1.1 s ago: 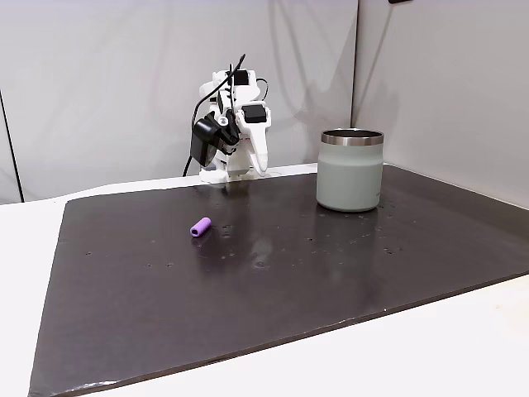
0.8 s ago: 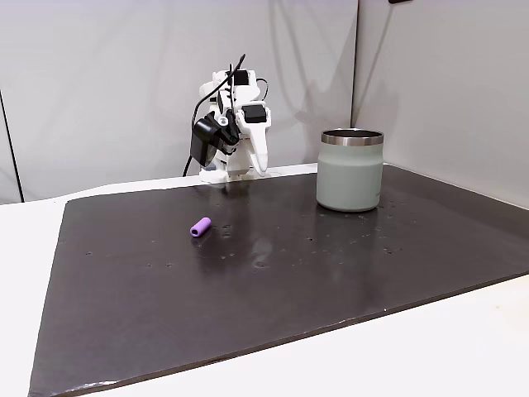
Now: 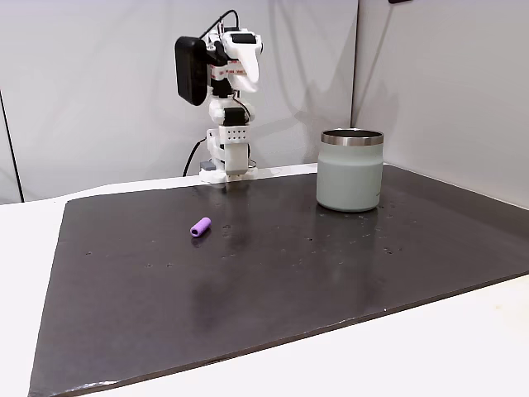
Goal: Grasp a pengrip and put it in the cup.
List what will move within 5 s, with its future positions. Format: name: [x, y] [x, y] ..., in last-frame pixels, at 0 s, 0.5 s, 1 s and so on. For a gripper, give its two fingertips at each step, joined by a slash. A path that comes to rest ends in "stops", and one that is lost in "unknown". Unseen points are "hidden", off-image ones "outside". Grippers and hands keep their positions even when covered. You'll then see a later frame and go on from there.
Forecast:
white robot gripper: [253, 90]/[255, 81] [230, 20]/[231, 12] [217, 79]/[218, 75] [199, 120]/[198, 119] [188, 171]/[188, 172] [193, 198]/[194, 200] [208, 205]/[211, 208] [207, 198]/[226, 205] [202, 200]/[230, 208] [197, 211]/[226, 218] [191, 222]/[222, 228]

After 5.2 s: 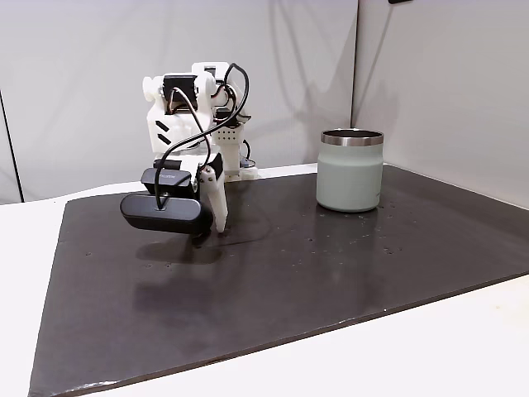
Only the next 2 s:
purple pen grip: hidden hidden [212, 146] [320, 112] [355, 112]
white robot gripper: [189, 227]/[221, 232] [196, 186]/[221, 191] [203, 145]/[222, 151] [313, 117]/[330, 114] [349, 114]/[364, 112]

